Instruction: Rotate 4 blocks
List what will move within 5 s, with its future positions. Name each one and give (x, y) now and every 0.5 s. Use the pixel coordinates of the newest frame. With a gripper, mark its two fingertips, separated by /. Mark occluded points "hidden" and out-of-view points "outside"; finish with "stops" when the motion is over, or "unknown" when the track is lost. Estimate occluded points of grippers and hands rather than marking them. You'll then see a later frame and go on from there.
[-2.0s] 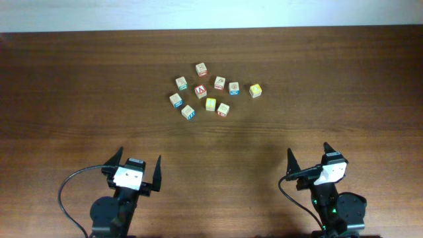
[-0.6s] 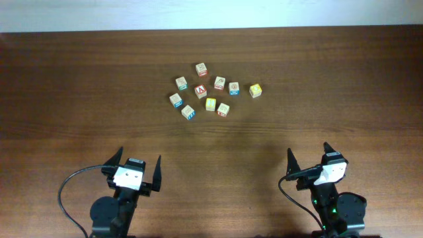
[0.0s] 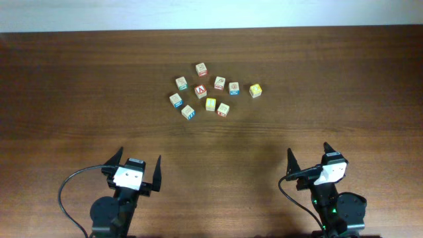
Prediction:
yellow letter block: (256, 91) (256, 91) (256, 91) (256, 91) (256, 91) (256, 91) (256, 91) (254, 92) (257, 103) (249, 128) (259, 153)
robot's left gripper: (124, 149)/(158, 156) (124, 149)/(158, 156) (122, 149)/(157, 156) (121, 148)/(157, 155) (117, 128)/(154, 136) (123, 73)/(158, 80) (121, 85)/(151, 81) (119, 89)/(152, 84) stops
robot's right gripper: (290, 149)/(323, 144) (290, 150)/(323, 144) (290, 149)/(323, 144) (290, 149)/(323, 143) (289, 144)/(323, 134) (276, 76)/(307, 75) (246, 85)/(260, 82) (247, 87)/(260, 86) (254, 99)/(259, 99) (246, 123)/(251, 123) (254, 150)/(263, 150)

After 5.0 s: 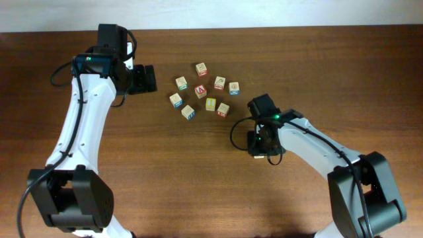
blue letter block: (234, 88) (234, 88) (234, 88) (240, 102) (247, 120) (239, 153) stops
red letter block: (223, 110) (223, 110) (223, 110) (223, 110) (223, 110) hidden (223, 110) (222, 114) (218, 137) (222, 152) (225, 155)
robot's right gripper: (254, 150)/(263, 150) (233, 82)/(253, 81) (228, 84)/(241, 83) (234, 89)/(238, 89) (242, 116)/(247, 115) (237, 149)/(241, 149) (232, 145)/(245, 142) (216, 105)/(228, 109) (218, 121)/(224, 122) (219, 155)/(226, 155) (215, 144)/(229, 142)

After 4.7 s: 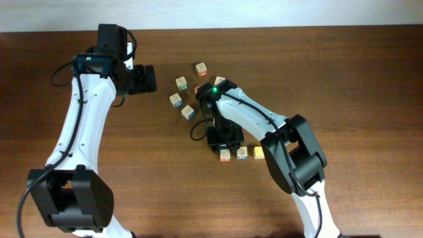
yellow letter block: (259, 153) (259, 153) (259, 153) (257, 153) (249, 154) (245, 154) (243, 155) stops
blue letter block: (242, 153) (242, 153) (242, 153) (242, 153) (239, 153) (235, 154) (232, 154) stops
robot's left gripper: (119, 89)/(152, 84) (119, 89)/(152, 84) (139, 91)/(157, 87) (187, 114)/(187, 114) (187, 113)/(187, 113) (186, 111)/(187, 111) (162, 101)/(163, 100) stops
robot's right gripper: (219, 156)/(230, 154) (222, 116)/(238, 114) (265, 139)/(281, 138) (271, 153)/(275, 153) (253, 152)/(257, 152) (248, 152)/(255, 153) (230, 136)/(237, 137) (232, 145)/(240, 146) (230, 145)/(238, 146) (231, 148)/(239, 149) (246, 163)/(253, 163)

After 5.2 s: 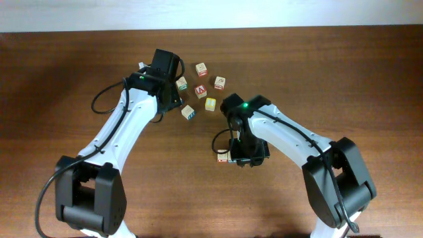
robot's left gripper: (161, 103)/(163, 103) (161, 103)/(163, 103) (159, 106)/(163, 105) (193, 128)/(193, 128) (212, 152)/(212, 152) (217, 155)/(217, 155) (216, 153)/(216, 153) (215, 155)/(215, 155) (217, 154)/(217, 154) stops
robot's right gripper: (242, 166)/(249, 165) (241, 166)/(248, 165) (243, 159)/(250, 158) (276, 141)/(281, 142) (257, 147)/(257, 147) (251, 153)/(251, 153) (250, 156)/(250, 156) (251, 155)/(251, 155) (249, 156)/(249, 156) (251, 155)/(251, 155) (250, 158)/(251, 158)

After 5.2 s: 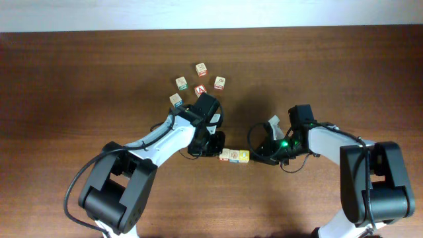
yellow letter block: (244, 157) (241, 153) (232, 150) (223, 147) stops
blue letter block: (234, 156) (231, 153) (226, 152) (221, 150) stops
robot's left gripper: (219, 154)/(219, 154) (217, 153)/(217, 153) (209, 153)/(209, 153) (215, 154)/(215, 154) (205, 132)/(205, 132) (121, 96)/(154, 92) (113, 104)/(153, 98) (113, 104)/(152, 99) (113, 104)/(152, 98) (100, 105)/(141, 97) (111, 147)/(148, 151)
robot's right gripper: (250, 158)/(250, 158) (248, 154)/(248, 154) (234, 148)/(234, 148) (223, 147)/(223, 147) (222, 138)/(229, 139) (267, 108)/(294, 106) (291, 123)/(333, 119) (300, 143)/(335, 140) (294, 146)/(328, 143) stops

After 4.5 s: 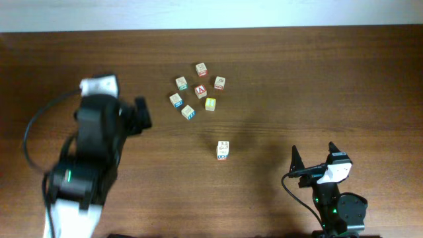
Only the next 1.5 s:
robot's left gripper: (100, 105)/(141, 97) (111, 147)/(148, 151) stops

